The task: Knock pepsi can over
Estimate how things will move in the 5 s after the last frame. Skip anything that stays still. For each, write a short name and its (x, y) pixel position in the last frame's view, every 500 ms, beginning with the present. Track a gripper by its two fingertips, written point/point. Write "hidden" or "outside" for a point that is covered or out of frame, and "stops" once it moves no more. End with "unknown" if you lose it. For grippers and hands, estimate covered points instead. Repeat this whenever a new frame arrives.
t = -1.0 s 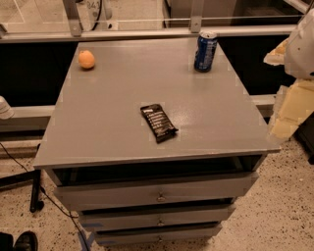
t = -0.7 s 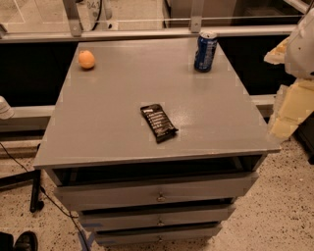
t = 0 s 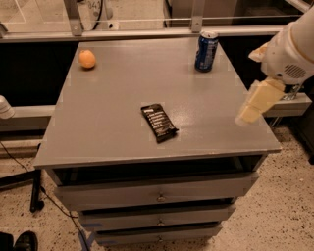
blue Pepsi can: (206, 52) (206, 52) (206, 52) (206, 52) (206, 52) (204, 52) (199, 53) (198, 51) (195, 52) (199, 69) (210, 85)
white gripper with yellow fingers: (240, 122)/(249, 56) (224, 104)/(242, 50) (216, 87)/(241, 46) (210, 77)/(235, 45) (203, 70)/(227, 44) (196, 65)/(215, 42) (190, 58)/(199, 44) (191, 56)/(198, 42) (189, 58)/(193, 45) (197, 78)/(194, 57) (211, 97)/(200, 72)

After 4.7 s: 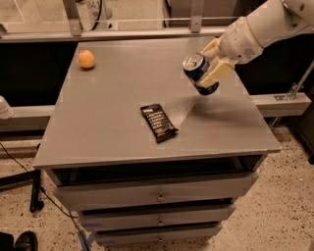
blue Pepsi can: (201, 74) (214, 91) (219, 104) (218, 115) (213, 122) (210, 128) (206, 130) (203, 127) (200, 125) (204, 128) (207, 129)
white gripper with yellow fingers: (199, 84)/(194, 61) (217, 103)/(203, 78) (225, 118)/(206, 94) (227, 130)/(204, 106) (222, 137)/(199, 112) (225, 148)/(190, 110) (233, 157)/(182, 102) (237, 158)/(181, 99) (240, 153)/(185, 97) (244, 149)/(191, 96) (251, 135)/(213, 85)

